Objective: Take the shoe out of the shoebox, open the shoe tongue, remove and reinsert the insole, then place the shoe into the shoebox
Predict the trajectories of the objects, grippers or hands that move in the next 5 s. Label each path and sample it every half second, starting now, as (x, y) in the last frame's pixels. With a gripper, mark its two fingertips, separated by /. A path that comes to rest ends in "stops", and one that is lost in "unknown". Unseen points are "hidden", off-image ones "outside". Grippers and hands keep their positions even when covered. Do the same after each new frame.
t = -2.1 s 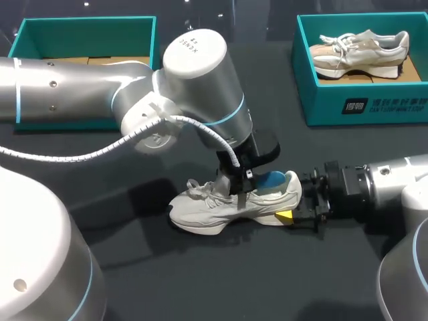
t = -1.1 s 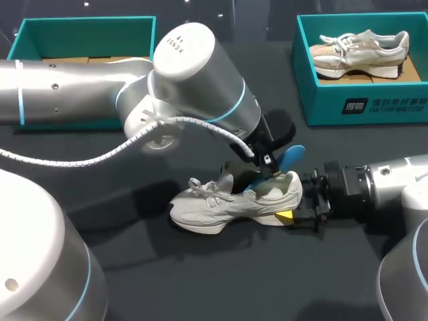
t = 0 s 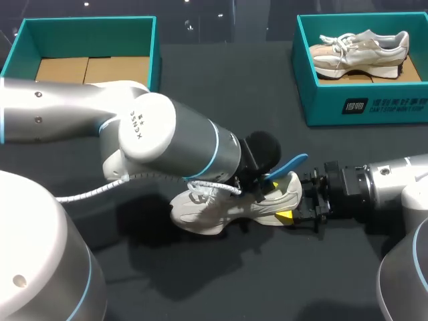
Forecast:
blue and black insole: (256, 185) (257, 184) (275, 167) (292, 151) (309, 134) (297, 126) (279, 121) (255, 127) (236, 138) (228, 139) (226, 138)
robot's left gripper: (268, 174)/(274, 186) (273, 180)/(275, 183) (286, 166)/(287, 167) (290, 155)/(291, 156) (325, 128)/(326, 129) (303, 119)/(304, 121) (291, 112)/(291, 113) (269, 116)/(270, 117) (243, 126)/(244, 127) (236, 126)/(236, 127) (235, 126)/(235, 127)
robot's right gripper: (276, 217)/(274, 191) (276, 217)/(274, 191) (276, 217)/(274, 191) (276, 217)/(274, 191) (276, 217)/(274, 191) (276, 217)/(274, 191) (276, 217)/(274, 191) (276, 217)/(274, 191) (276, 217)/(274, 191) (276, 217)/(274, 191) (285, 220)/(283, 189)

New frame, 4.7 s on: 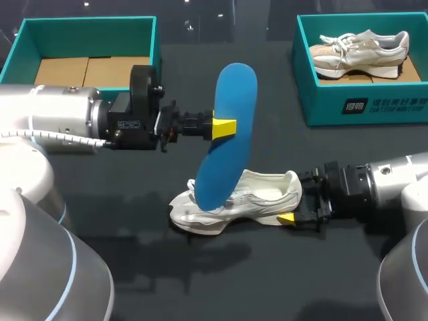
white sneaker: (235, 204) (235, 204) (235, 204) (235, 204) (235, 204) (235, 204) (235, 204) (235, 204) (235, 202) (235, 197) (236, 193)
robot's right gripper: (278, 219)/(276, 189) (292, 220)/(290, 189) (300, 209)/(298, 179) (289, 204)/(289, 174) (282, 202)/(283, 172) (279, 201)/(279, 172) (270, 186)/(268, 156) (260, 190)/(258, 162) (254, 188)/(253, 174) (257, 186)/(257, 185) (255, 181)/(255, 179)

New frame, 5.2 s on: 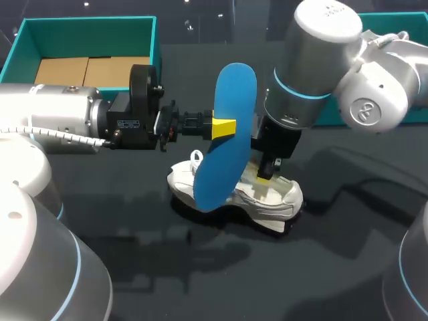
white sneaker: (236, 191) (237, 188) (244, 194) (249, 199) (252, 204) (254, 208) stops
blue and black insole: (226, 138) (226, 138) (226, 138) (226, 138) (226, 138) (226, 138) (226, 138) (227, 137) (227, 128) (221, 121) (232, 129)
robot's left gripper: (235, 125)/(235, 127) (235, 125)/(235, 127) (235, 125)/(235, 127) (235, 125)/(235, 127) (235, 125)/(235, 127) (235, 125)/(235, 127) (235, 125)/(235, 127) (235, 125)/(235, 127) (236, 123)/(236, 125) (226, 122)/(225, 124) (234, 134)/(234, 137)
robot's right gripper: (259, 183)/(260, 182) (261, 186)/(262, 185) (260, 197)/(262, 196) (265, 205)/(267, 205) (267, 214)/(269, 213) (270, 217)/(272, 217) (256, 213)/(275, 211) (253, 205)/(289, 203) (252, 187)/(286, 187) (272, 167)/(300, 175) (277, 140)/(296, 157)

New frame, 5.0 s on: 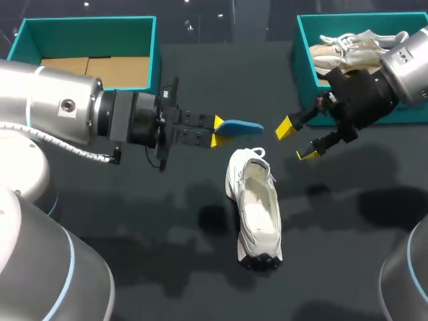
blue and black insole: (232, 129) (233, 129) (233, 129) (238, 133) (244, 135) (246, 135) (248, 135) (252, 137) (257, 144) stops
robot's left gripper: (234, 134)/(234, 137) (242, 147)/(242, 149) (242, 143)/(241, 145) (246, 149)/(246, 151) (251, 149)/(251, 151) (257, 149)/(257, 151) (257, 150)/(257, 152) (255, 143)/(252, 154) (226, 121)/(213, 148) (212, 109)/(199, 141) (216, 82)/(194, 116)
robot's right gripper: (277, 140)/(296, 157) (283, 130)/(296, 154) (282, 117)/(290, 144) (271, 110)/(275, 140) (256, 118)/(258, 139) (249, 125)/(250, 138) (246, 130)/(246, 135) (247, 133)/(247, 135) (255, 145)/(255, 146) stops

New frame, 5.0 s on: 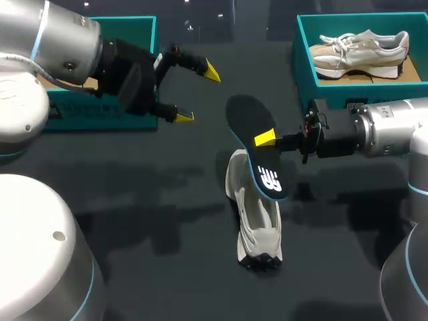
robot's left gripper: (216, 82)/(194, 116) (232, 61)/(204, 97) (263, 56)/(224, 84) (286, 61)/(242, 78) (293, 69)/(248, 76) (299, 70)/(255, 73) (288, 70)/(243, 80) (261, 82)/(218, 100) (252, 78)/(216, 105) (238, 91)/(208, 119) (231, 96)/(208, 127)

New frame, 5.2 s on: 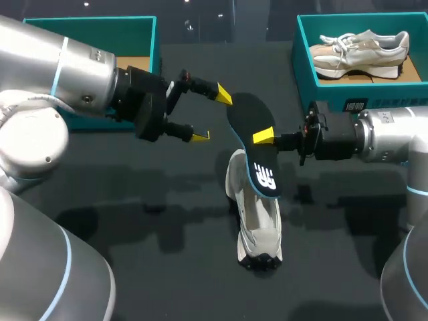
blue and black insole: (255, 144) (251, 146) (247, 148) (242, 150) (240, 150) (240, 150) (233, 152) (224, 155) stops
robot's left gripper: (229, 104)/(209, 135) (227, 105)/(217, 138) (232, 112)/(226, 145) (241, 125)/(238, 139) (245, 133)/(243, 139) (248, 136)/(247, 138) (242, 136)/(241, 138) (230, 138)/(230, 140) (231, 142)/(231, 144) (228, 147)/(227, 150) (230, 151)/(229, 153)
robot's right gripper: (253, 141)/(252, 143) (249, 146)/(249, 147) (245, 145)/(245, 146) (238, 146)/(238, 148) (236, 146)/(236, 148) (236, 146)/(235, 148) (254, 141)/(252, 155) (271, 135)/(267, 161) (283, 143)/(279, 159) (300, 162)/(300, 159) (296, 177)/(303, 159)

